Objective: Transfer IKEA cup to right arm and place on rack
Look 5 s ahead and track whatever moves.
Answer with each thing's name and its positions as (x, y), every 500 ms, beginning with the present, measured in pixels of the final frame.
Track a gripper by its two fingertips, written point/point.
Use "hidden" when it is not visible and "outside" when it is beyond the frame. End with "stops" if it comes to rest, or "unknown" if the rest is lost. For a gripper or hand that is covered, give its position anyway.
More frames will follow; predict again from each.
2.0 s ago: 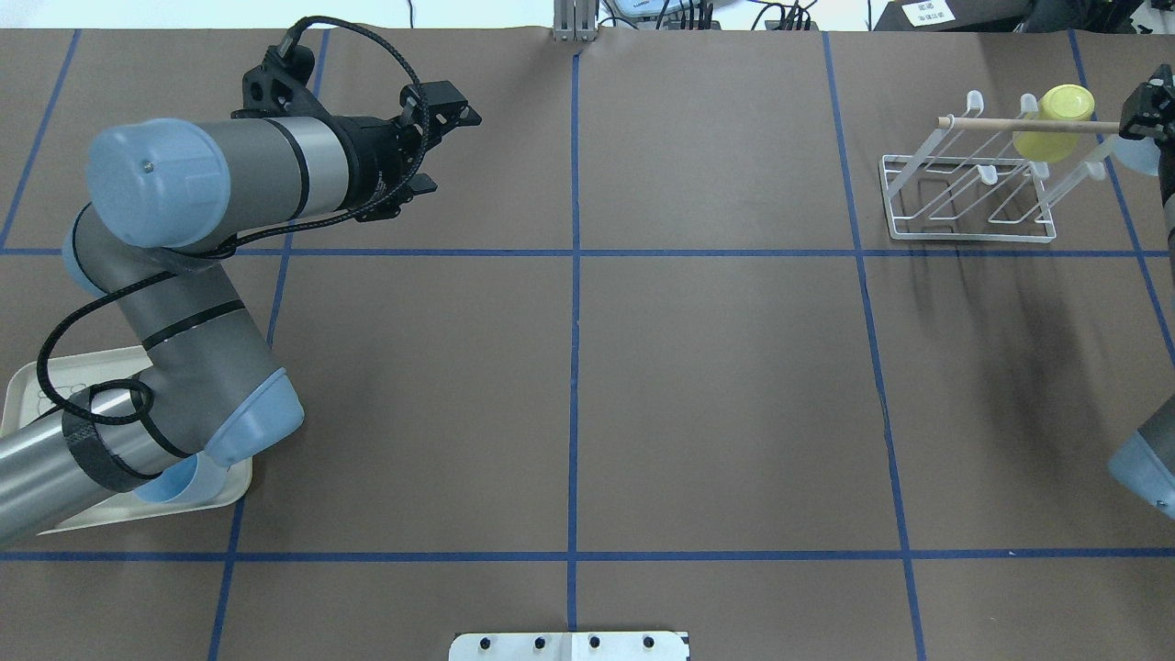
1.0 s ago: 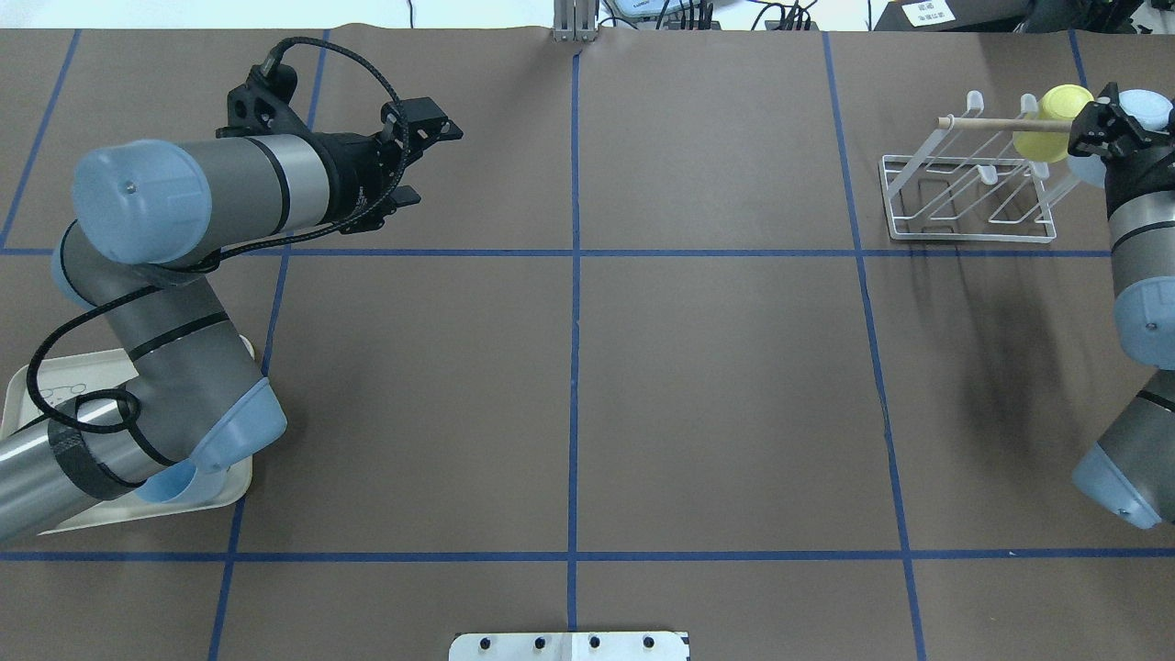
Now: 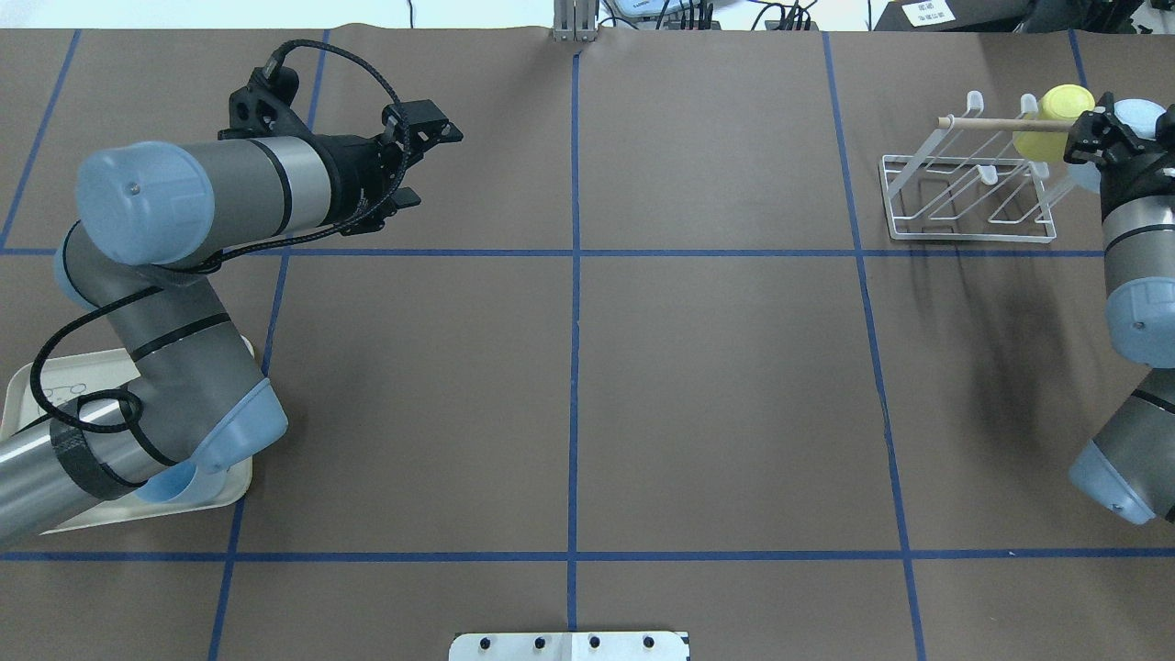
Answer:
pale blue cup: (1116, 143) (1064, 195) (1069, 194) (1070, 191) hidden hidden hidden hidden hidden hidden hidden
pink cup: hidden hidden hidden (200, 354) (200, 354) (200, 354) (200, 354) (200, 354) (200, 354) (188, 339) (173, 319)
robot's left gripper: (417, 193)/(455, 135) (417, 193)/(455, 135) (414, 187)/(453, 129) (295, 138)/(343, 82) (135, 183)/(204, 152) (93, 282)/(170, 271) (121, 342)/(197, 333) (114, 355)/(186, 349) (140, 366)/(194, 363) (170, 372)/(184, 371) (147, 338)/(149, 338)
robot's right gripper: (1106, 99)/(1165, 109) (1098, 104)/outside (1088, 91)/(1170, 108) (1025, 84)/(1089, 111) (945, 100)/(999, 136) (839, 115)/(886, 160) (805, 127)/(851, 172) (798, 136)/(845, 180) stops

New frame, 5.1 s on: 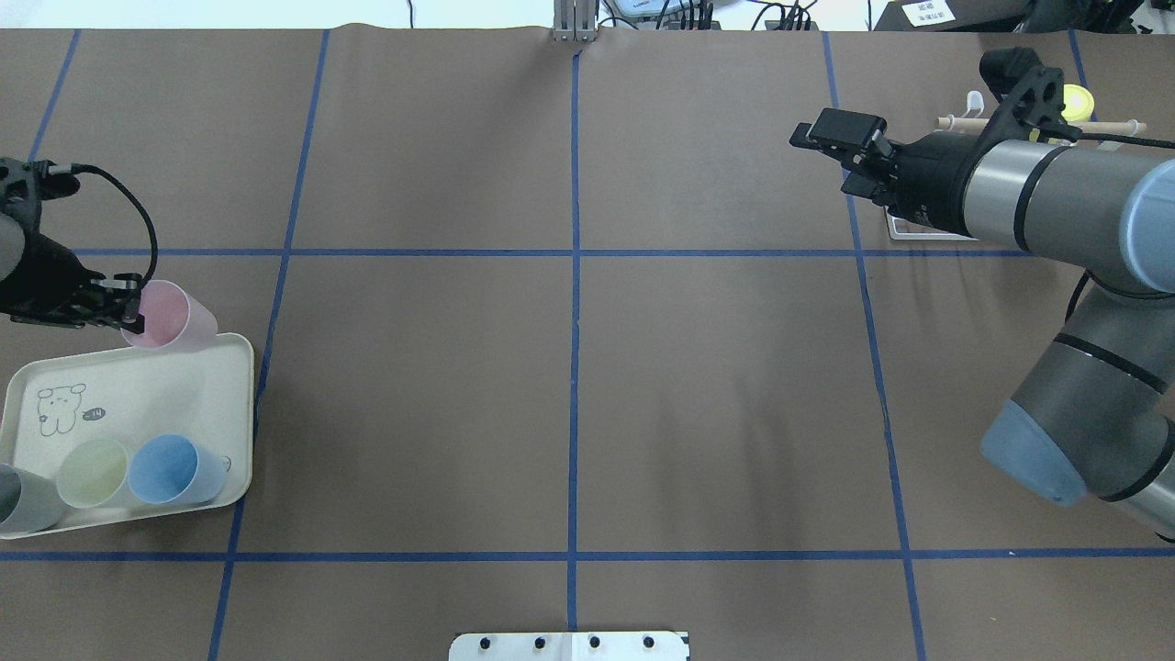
pink cup: (171, 316) (238, 243) (305, 170) (373, 98) (429, 103) (483, 118) (512, 127) (526, 134) (536, 140) (550, 150) (555, 152)
robot's left gripper: (138, 323)/(140, 322) (183, 210)/(185, 209) (310, 152)/(310, 150) (378, 132)/(377, 130) (413, 135)/(412, 133) (494, 165)/(493, 163) (519, 170)/(518, 167) (532, 175)/(531, 173) (543, 183)/(542, 180) (558, 192)/(557, 189) (568, 193)/(567, 190)
robot's right gripper: (795, 136)/(842, 180) (775, 120)/(820, 170) (731, 86)/(768, 152) (625, 65)/(658, 149) (571, 93)/(599, 178) (552, 80)/(581, 165) (549, 86)/(577, 170) stops

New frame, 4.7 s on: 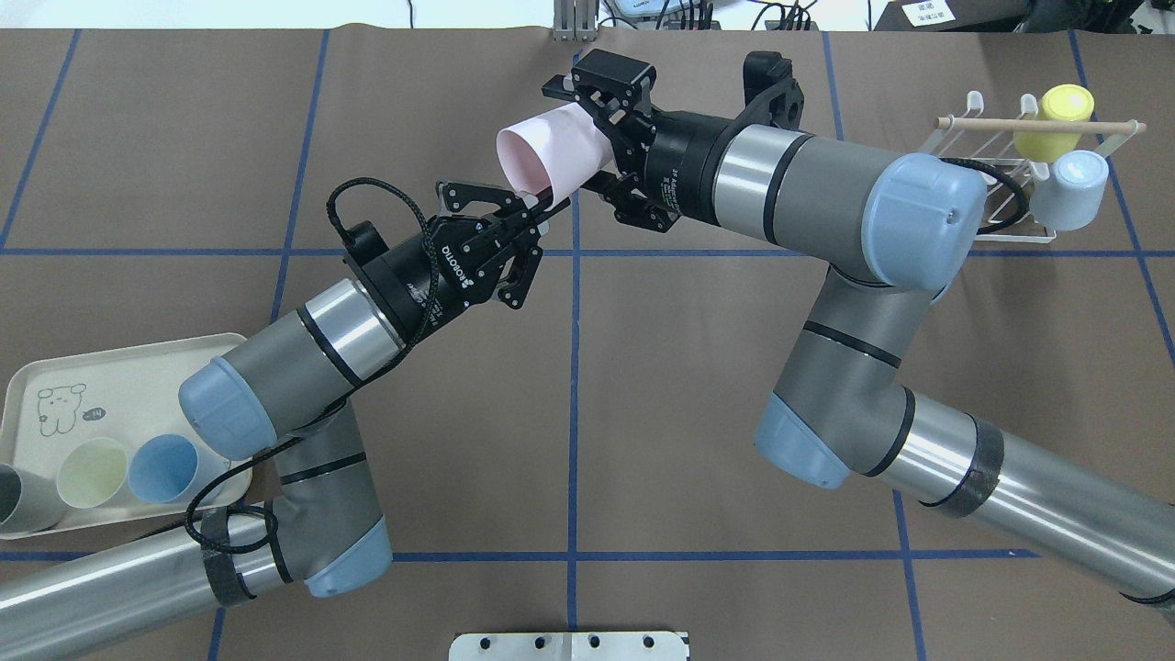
pink cup: (554, 152) (556, 152) (573, 137) (668, 68) (764, 9) hidden hidden hidden (1030, 40) (1037, 60) (1046, 78)
robot's left gripper: (564, 193)/(563, 191) (569, 195)/(567, 190) (574, 230)/(547, 163) (570, 237)/(541, 158) (555, 210)/(559, 135) (501, 190)/(544, 130) (461, 194)/(520, 145) (457, 199)/(517, 153) stops
robot's right gripper: (550, 90)/(578, 172) (550, 98)/(572, 163) (557, 90)/(578, 151) (669, 8)/(688, 67) outside outside outside outside (1003, 26)/(1061, 32) (1005, 53)/(1062, 58) (1019, 64)/(1078, 69)

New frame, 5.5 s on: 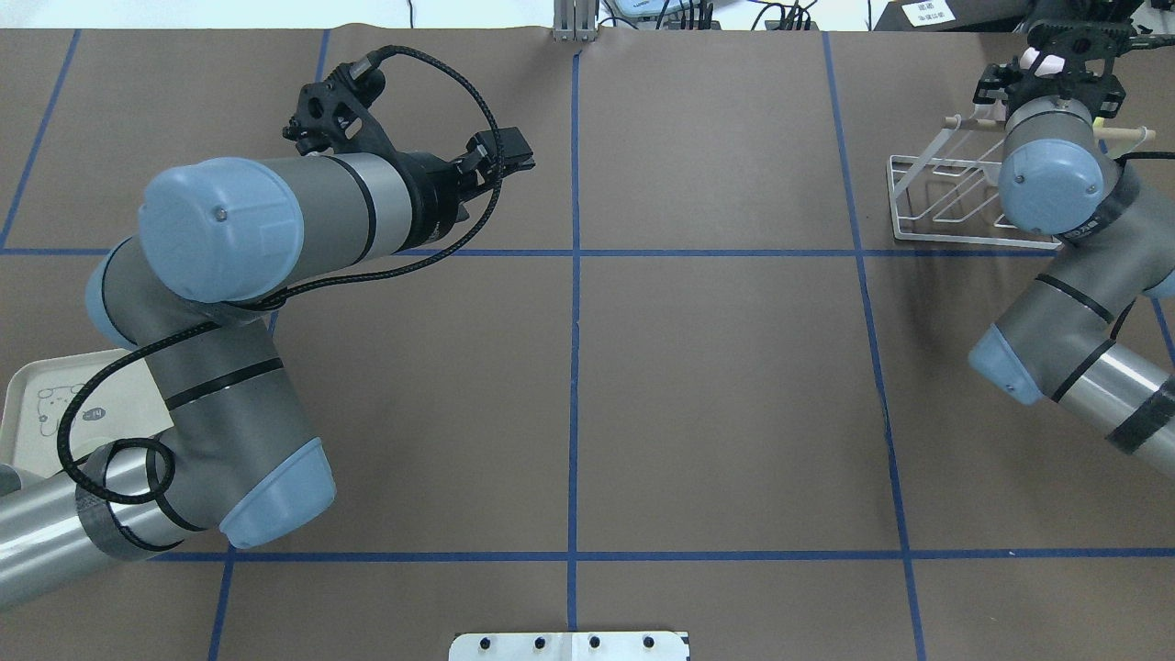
pink cup: (1041, 81) (1025, 105) (1010, 128) stops
robot's left gripper: (465, 207)/(524, 160) (465, 207)/(525, 161) (466, 207)/(526, 160) (465, 204)/(525, 157) (435, 176)/(495, 124) (312, 164)/(389, 127) (110, 245)/(200, 238) outside/(18, 342) outside outside outside
robot's right gripper: (1014, 65)/(1073, 70) (1011, 68)/(1069, 73) (1012, 74)/(1080, 79) (1000, 67)/(1079, 74) (978, 4)/(1054, 21) outside/(968, 38) outside/(869, 57) (734, 35)/(781, 100) (712, 57)/(760, 119) stops

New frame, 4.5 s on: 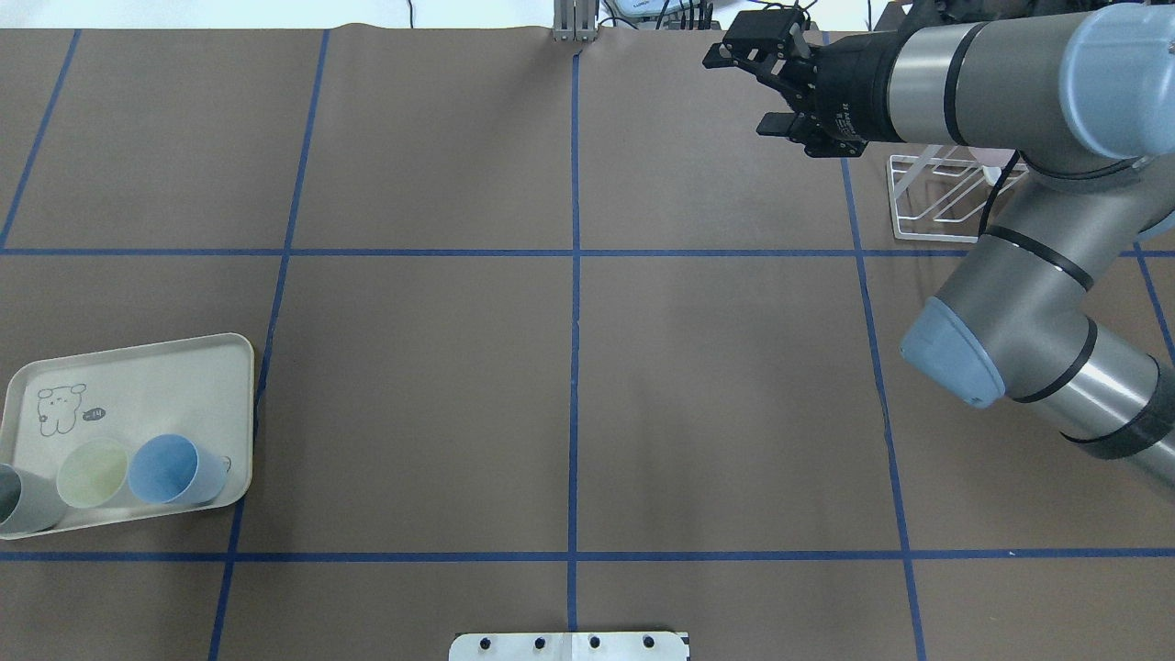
grey cup: (20, 499) (20, 499) (20, 499) (20, 499) (20, 499) (20, 496) (15, 472) (17, 418) (50, 266) (174, 147) (336, 122)
robot's left gripper: outside outside outside outside outside outside outside outside outside (130, 151)/(132, 150) (315, 154)/(316, 152)
robot's right gripper: (710, 61)/(758, 123) (709, 63)/(758, 124) (710, 66)/(759, 127) (712, 70)/(761, 130) (709, 78)/(758, 136) (706, 84)/(755, 141) (706, 86)/(755, 142) (707, 85)/(754, 141) (706, 87)/(754, 143) (703, 88)/(750, 145) (681, 97)/(722, 159)

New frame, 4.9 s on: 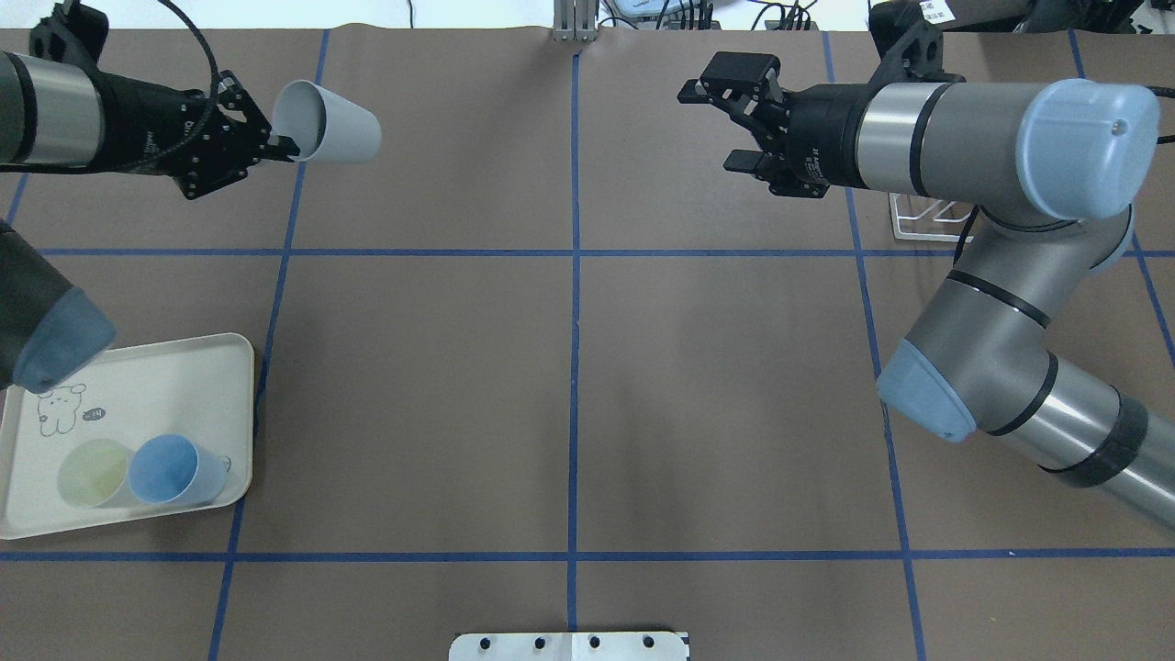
grey cup: (327, 123) (405, 117) (482, 112) (502, 109) (522, 118) (550, 143) (578, 164) (597, 176) (601, 181) (607, 172) (638, 136)
robot's left gripper: (297, 153)/(298, 151) (418, 162)/(418, 160) (464, 157)/(463, 155) (483, 153)/(482, 150) (513, 163)/(513, 161) (542, 192)/(542, 190) (569, 208)/(568, 206) (593, 219)/(593, 217) (592, 225)/(592, 223) (597, 237)/(590, 210) (588, 249)/(568, 179)
robot's right gripper: (684, 95)/(726, 157) (659, 95)/(693, 163) (635, 139)/(658, 199) (641, 140)/(651, 199) (618, 126)/(625, 190) (614, 126)/(621, 191) (610, 132)/(617, 196) (605, 133)/(614, 197) (604, 134)/(611, 193) (602, 138)/(609, 184) (641, 87)/(647, 134)

